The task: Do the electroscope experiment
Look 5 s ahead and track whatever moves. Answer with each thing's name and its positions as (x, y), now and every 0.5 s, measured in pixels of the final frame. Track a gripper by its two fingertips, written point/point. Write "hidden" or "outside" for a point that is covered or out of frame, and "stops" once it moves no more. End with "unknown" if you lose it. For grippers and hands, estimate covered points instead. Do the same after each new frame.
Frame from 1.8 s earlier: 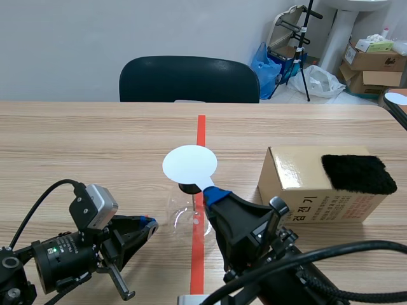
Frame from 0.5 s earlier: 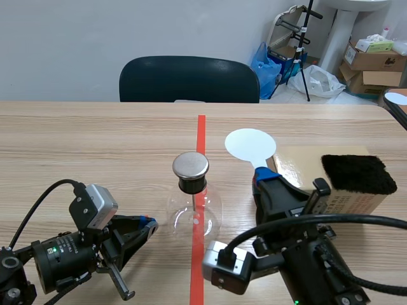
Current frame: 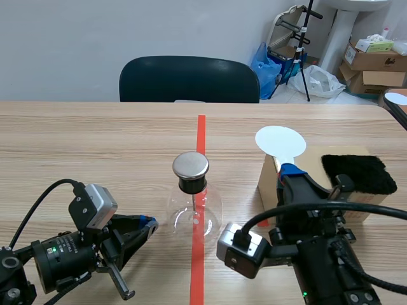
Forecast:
white plastic paddle with red tape: (282, 151) (284, 151) (284, 151) (284, 151) (284, 151) (284, 151) (284, 151) (284, 151) (284, 151) (284, 151) (308, 143)
robot's right gripper: (285, 175)/(286, 175) (287, 175)/(287, 175) (287, 175)/(287, 175) (287, 175)/(287, 175) (287, 175)/(287, 175) (287, 175)/(287, 175) (287, 175)/(287, 175) (287, 175)/(287, 175) (287, 175)/(287, 175) (287, 176)/(287, 175) (310, 167)/(311, 166)

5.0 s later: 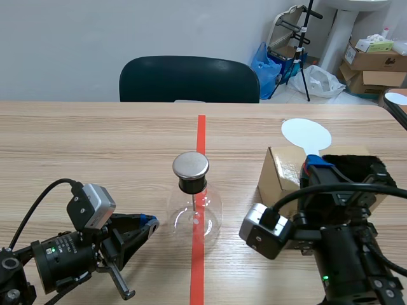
white plastic paddle with red tape: (308, 143) (319, 141) (310, 166) (307, 177) stops
robot's left gripper: (158, 223)/(158, 223) (152, 227)/(152, 227) (92, 261)/(92, 261) (16, 237)/(16, 237) (10, 193)/outside outside outside outside outside outside outside
robot's right gripper: (310, 167)/(311, 166) (320, 165)/(321, 164) (312, 194)/(313, 193) (309, 199)/(309, 198) (308, 205)/(314, 192) (299, 219)/(321, 176) stops

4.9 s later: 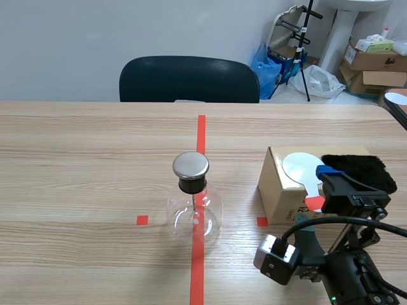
robot's left gripper: outside outside outside outside outside outside (45, 165)/(81, 231) (52, 142)/(116, 200) (44, 137)/(110, 195) stops
robot's right gripper: (299, 219)/(321, 176) (299, 219)/(321, 176) (299, 219)/(321, 176) (299, 219)/(321, 176) (321, 225)/(358, 177) (307, 227)/(380, 169) (287, 203)/(357, 149) (281, 169)/(344, 119) (281, 172)/(343, 123) (282, 184)/(342, 136) (282, 183)/(342, 135)

